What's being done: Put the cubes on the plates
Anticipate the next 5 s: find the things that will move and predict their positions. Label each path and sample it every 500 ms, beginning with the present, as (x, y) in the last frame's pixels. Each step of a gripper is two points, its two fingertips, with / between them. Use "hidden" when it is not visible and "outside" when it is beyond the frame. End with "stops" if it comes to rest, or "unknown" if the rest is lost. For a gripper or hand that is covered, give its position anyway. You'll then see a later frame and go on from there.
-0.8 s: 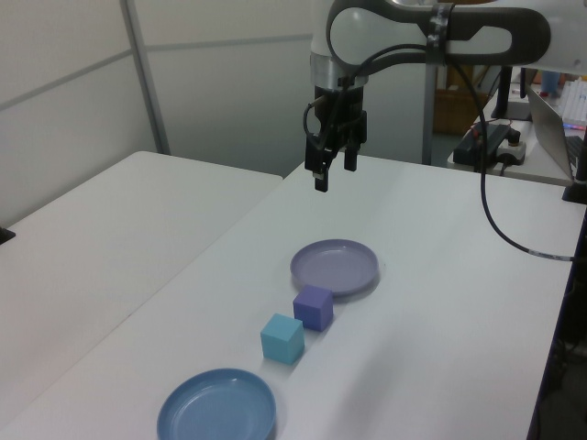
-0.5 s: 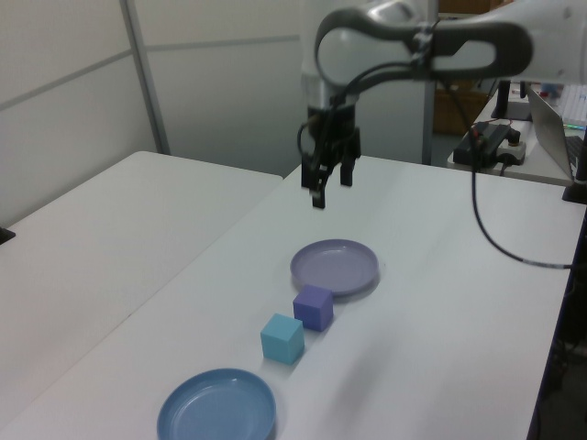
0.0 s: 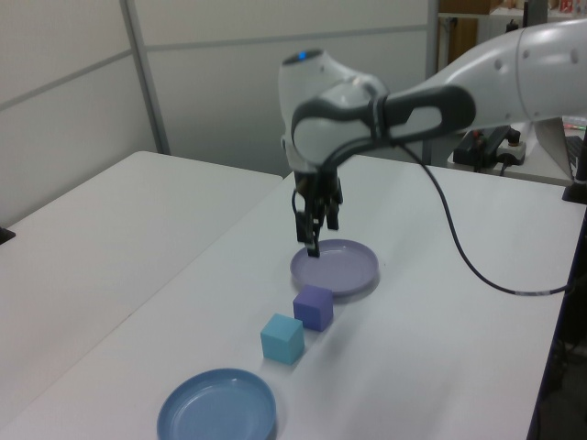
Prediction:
purple cube: (313, 308) (313, 308) (313, 308) (313, 308) (313, 307) (312, 295) (314, 262) (332, 262) stops
gripper: (333, 232)/(316, 257) (329, 278)/(312, 305) (324, 274)/(308, 301) (323, 277)/(306, 304) (322, 293)/(309, 317) (318, 293)/(304, 311) (329, 252)/(310, 266) (344, 257)/(322, 271) (333, 234)/(300, 248) (285, 290)/(257, 313) (294, 320)/(273, 352)

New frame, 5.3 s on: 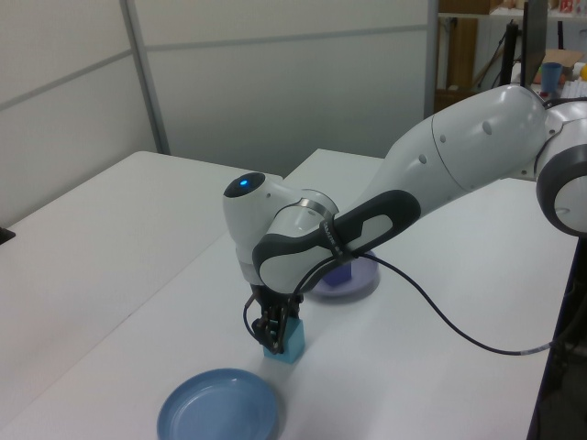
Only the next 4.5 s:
light blue cube: (283, 338) (276, 302) (235, 349) (229, 401) stops
gripper: (296, 326)/(279, 352) (287, 293)/(270, 311) (248, 336)/(231, 358) (242, 393)/(225, 419) (233, 330)/(203, 368) (318, 200)/(288, 227) (365, 187)/(338, 208) (359, 187)/(332, 209) (367, 174)/(340, 196) (372, 157)/(344, 175)

